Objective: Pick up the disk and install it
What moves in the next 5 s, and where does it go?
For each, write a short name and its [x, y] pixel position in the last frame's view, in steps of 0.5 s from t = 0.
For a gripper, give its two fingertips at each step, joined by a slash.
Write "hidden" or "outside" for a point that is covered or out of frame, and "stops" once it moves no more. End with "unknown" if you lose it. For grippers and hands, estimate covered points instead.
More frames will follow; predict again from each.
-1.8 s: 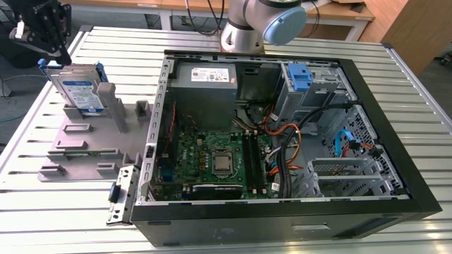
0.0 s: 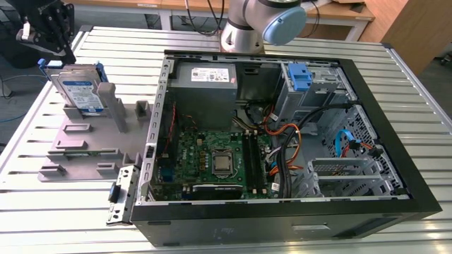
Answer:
black robot gripper: [69, 64]/[72, 61] [69, 64]/[72, 61] [69, 65]/[72, 62] [70, 65]/[73, 63] [70, 66]/[73, 63] [70, 66]/[73, 63] [70, 66]/[73, 63] [69, 68]/[74, 62] [67, 70]/[75, 59] [65, 72]/[76, 57] [64, 73]/[77, 56]

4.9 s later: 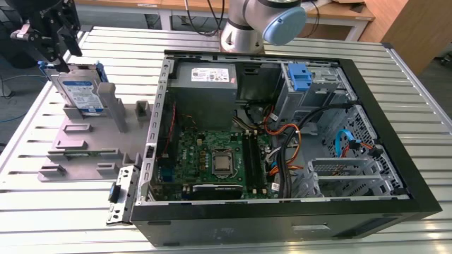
black robot gripper: [64, 73]/[77, 56] [65, 74]/[78, 57] [67, 76]/[78, 59] [70, 78]/[79, 61] [71, 80]/[80, 63] [72, 82]/[81, 66] stops

